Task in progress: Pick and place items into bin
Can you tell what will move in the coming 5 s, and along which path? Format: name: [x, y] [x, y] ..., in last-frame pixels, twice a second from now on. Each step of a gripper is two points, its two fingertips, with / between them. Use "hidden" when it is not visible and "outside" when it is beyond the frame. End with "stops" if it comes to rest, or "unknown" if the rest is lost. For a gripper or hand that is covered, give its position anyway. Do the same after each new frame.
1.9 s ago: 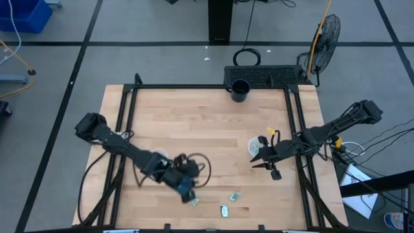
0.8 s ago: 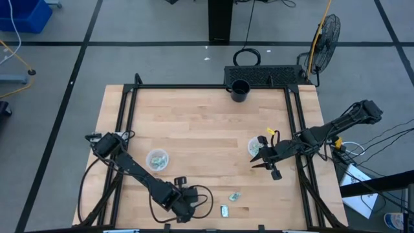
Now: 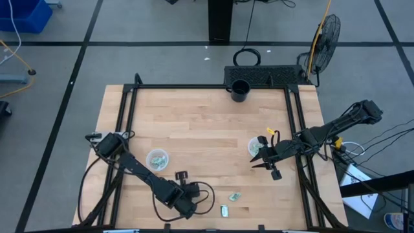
robot's left gripper: [191, 191]/[191, 191] [183, 172]/[183, 172] [161, 158]/[161, 159] [157, 160]/[157, 160] [162, 158]/[162, 158] [161, 156]/[162, 157] [167, 158]/[172, 162] [193, 142]/[196, 144] [200, 140]/[203, 143] stops
robot's right gripper: [252, 166]/[250, 162] [252, 166]/[250, 162] [252, 166]/[250, 162] [252, 166]/[250, 162] [250, 168]/[248, 163] [250, 172]/[248, 167] [245, 193]/[241, 187] [240, 197]/[236, 188] [233, 198]/[229, 190] [232, 193]/[232, 192] [245, 169]/[245, 168]

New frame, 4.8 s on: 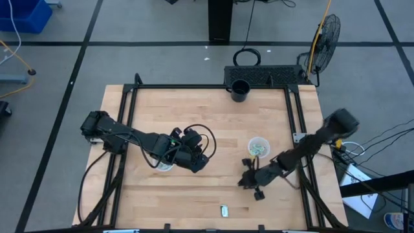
small pale blue packet: [224, 211] [224, 211] [224, 211] [224, 211] [224, 211] [224, 211] [224, 211] [224, 211] [224, 211] [230, 195] [235, 179]
robot's left gripper: [200, 141]/[203, 144] [200, 141]/[203, 144] [200, 141]/[203, 144] [201, 141]/[203, 145] [212, 171]/[213, 176] [218, 192]/[218, 196] [226, 210]/[226, 210] [225, 213]/[225, 213] [224, 211]/[224, 211] [228, 197]/[228, 197] [237, 171]/[237, 171]
robot's right gripper: [237, 186]/[237, 185] [255, 144]/[256, 143] [255, 147]/[255, 146] [252, 149]/[253, 144] [248, 152]/[248, 146] [247, 153]/[247, 148] [247, 153]/[247, 148] [247, 153]/[247, 148] [247, 153]/[247, 148] [247, 153]/[247, 148] [250, 176]/[247, 169]

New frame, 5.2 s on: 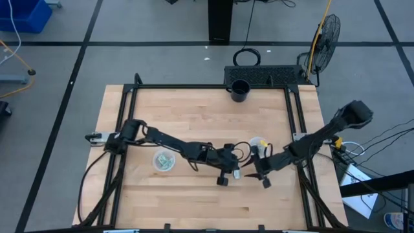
small pale blue packet: [237, 173] [236, 173] [236, 173] [235, 171] [247, 157] [258, 143] hidden [260, 150] stops
robot's left gripper: [239, 169]/[239, 169] [238, 151]/[238, 152] [230, 135]/[230, 137] [229, 136]/[230, 138] [229, 136]/[229, 138] [229, 136]/[229, 138] [228, 136]/[229, 138] [225, 137]/[225, 139] [198, 133]/[198, 135] [171, 115]/[171, 117] [158, 115]/[158, 117]
robot's right gripper: [244, 176]/[241, 168] [239, 180]/[237, 173] [238, 180]/[236, 173] [235, 173]/[235, 173] [238, 166]/[238, 166] [257, 143]/[257, 143] [258, 148]/[260, 145] [258, 156]/[257, 152] [266, 161]/[265, 158] [279, 157]/[277, 153] [280, 157]/[277, 154]

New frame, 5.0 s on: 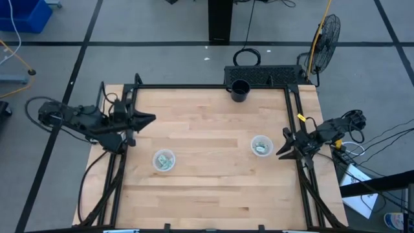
robot's left gripper: [158, 115]/[158, 117] [156, 124]/[156, 125] [160, 130]/[160, 131] [162, 133]/[161, 135] [161, 125]/[161, 127] stops
robot's right gripper: [280, 157]/[277, 154] [275, 160]/[272, 157] [273, 161]/[271, 158] [271, 161]/[269, 158] [264, 149]/[263, 145] [261, 150]/[260, 147] [259, 143]/[258, 139] stops

